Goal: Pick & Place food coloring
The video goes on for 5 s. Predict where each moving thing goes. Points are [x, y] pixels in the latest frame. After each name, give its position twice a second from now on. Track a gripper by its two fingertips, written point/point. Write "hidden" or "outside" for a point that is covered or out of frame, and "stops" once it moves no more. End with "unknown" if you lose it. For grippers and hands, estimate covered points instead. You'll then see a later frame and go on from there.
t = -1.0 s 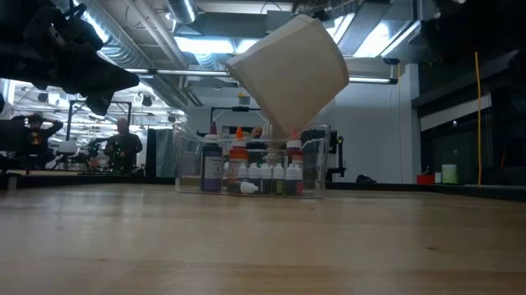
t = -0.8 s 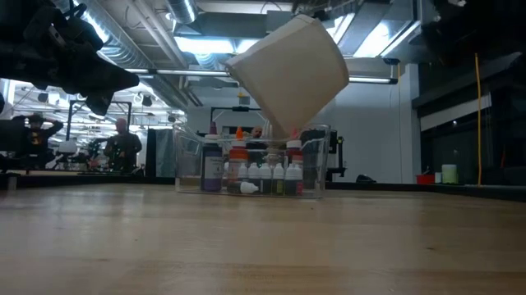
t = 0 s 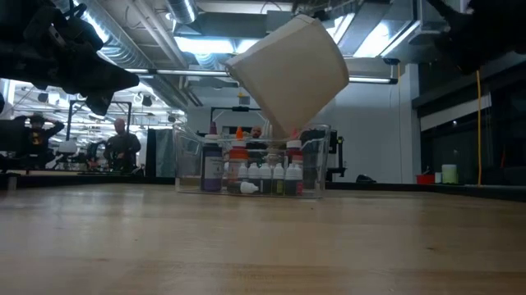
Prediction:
gray marker with white cap: hidden hidden [307, 84] [305, 106] [304, 133] [303, 153] [291, 166] [268, 188] stops
blue marker: hidden hidden [317, 86] [316, 109] [316, 136] [314, 155] [302, 165] [271, 179] stops
small white-capped food coloring bottle: [242, 188] [242, 188] [242, 188] [242, 188] [242, 188] [242, 188] [240, 187] [230, 187] stops
small white-capped food coloring bottle: [242, 179] [242, 179] [242, 179] [242, 179] [242, 179] [242, 179] [238, 180] [220, 186] stops
robot's right gripper: outside [416, 23]/[421, 46] [327, 55]/[330, 65] [314, 102]/[314, 106] [314, 126]/[313, 129] [313, 146]/[311, 147] [310, 148]/[307, 151] [310, 148]/[308, 150] [287, 92]/[288, 95] outside outside

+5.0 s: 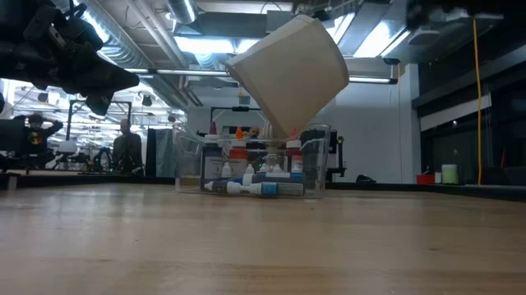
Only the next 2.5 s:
robot's right gripper: outside [456, 6]/[456, 6] [426, 73]/[424, 73] stops

